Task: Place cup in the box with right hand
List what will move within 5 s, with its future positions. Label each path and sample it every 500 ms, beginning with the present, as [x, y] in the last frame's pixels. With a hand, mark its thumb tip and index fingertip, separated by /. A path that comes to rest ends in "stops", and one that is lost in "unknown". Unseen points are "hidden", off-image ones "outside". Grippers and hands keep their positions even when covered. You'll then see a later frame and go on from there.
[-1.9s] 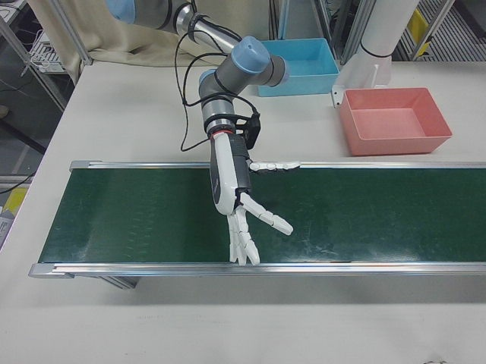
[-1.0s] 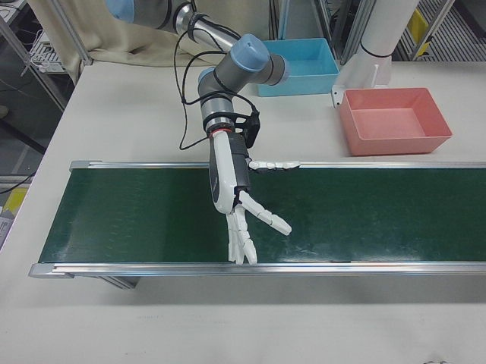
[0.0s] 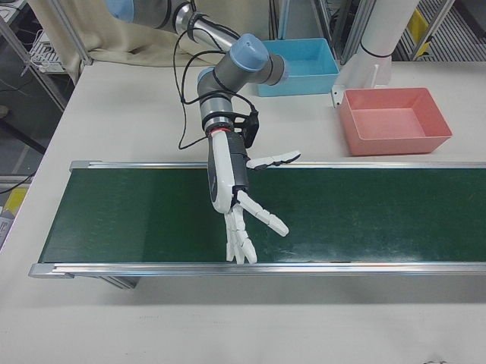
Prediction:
white five-fingered robot hand: [299, 154]/[286, 234] [300, 154]/[289, 232] [301, 153]/[292, 230] [302, 153]/[294, 229] [302, 154]/[293, 230] [302, 154]/[294, 228] [302, 154]/[295, 225] [302, 153]/[297, 222] [303, 156]/[295, 226] stops

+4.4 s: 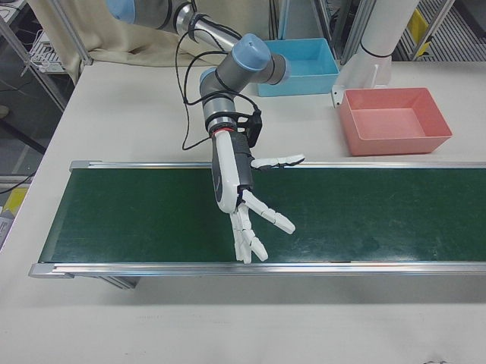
white five-fingered robot hand: [304, 158]/[293, 231] [303, 156]/[294, 228] [302, 154]/[296, 226] [301, 153]/[297, 224] [302, 157]/[296, 225] [303, 159]/[294, 227] [302, 159]/[293, 231] [301, 158]/[292, 231] [301, 156]/[292, 230] [302, 173]/[293, 226] [274, 192]/[293, 225]

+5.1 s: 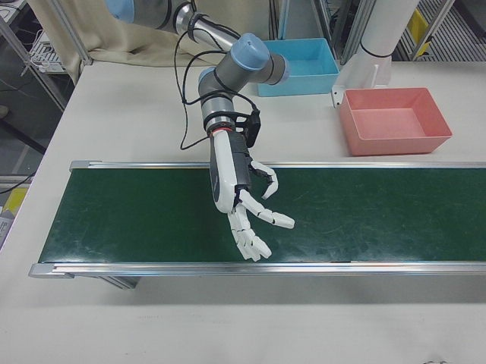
white five-fingered robot hand: [264, 197]/[293, 224] [275, 195]/[293, 226] [286, 192]/[294, 228] [290, 183]/[294, 229] [294, 173]/[294, 229] [297, 163]/[294, 230] [303, 161]/[298, 233] [310, 160]/[301, 237] [314, 160]/[305, 238] [317, 162]/[307, 237] [318, 162]/[311, 235]

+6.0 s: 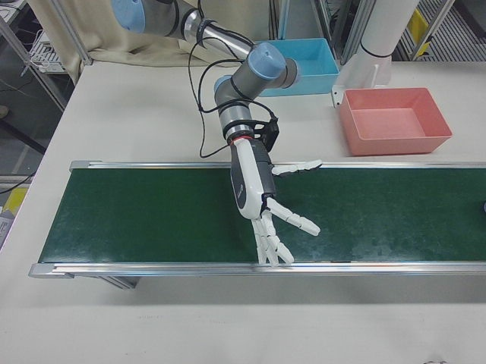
blue plastic cup: [484, 206] [484, 204] [483, 201] [482, 199] [475, 198] [467, 198] [459, 197] [449, 197] [439, 197] [429, 197] [420, 197]

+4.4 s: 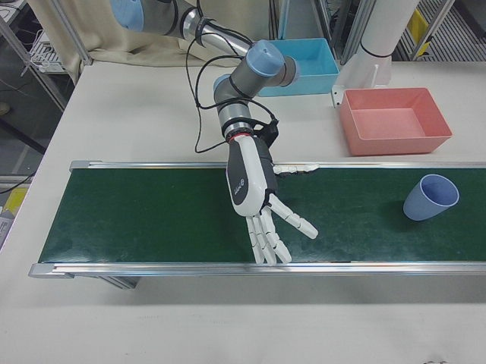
blue plastic cup: [431, 197] [421, 197] [412, 197] [403, 197] [393, 197] [383, 197] [373, 197] [363, 197] [354, 197] [346, 196] [353, 197]
white five-fingered robot hand: [317, 167]/[316, 235] [320, 166]/[319, 232] [323, 166]/[323, 229] [326, 165]/[326, 226] [326, 167]/[326, 224] [325, 168]/[325, 221] [326, 170]/[327, 221] [333, 170]/[335, 222] [340, 170]/[346, 225] [347, 171]/[356, 226] [347, 177]/[365, 218]

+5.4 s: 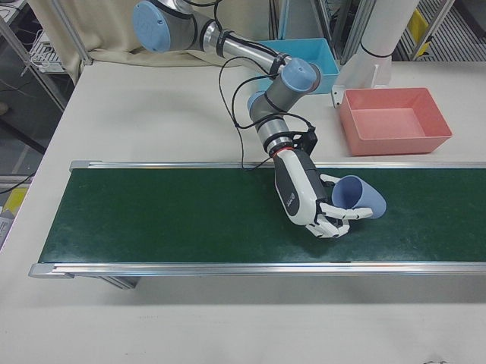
blue plastic cup: [358, 197] [395, 183] [408, 147] [404, 100] [410, 96] hidden hidden hidden [357, 114] stops
white five-fingered robot hand: [348, 182]/[371, 212] [386, 165]/[419, 192] [400, 129]/[436, 149] [397, 85]/[430, 95] [404, 83]/[434, 93] [396, 89]/[428, 106] [387, 96]/[422, 119] [407, 94]/[435, 109] [416, 96]/[440, 103] [337, 131]/[364, 144] [291, 152]/[320, 167]

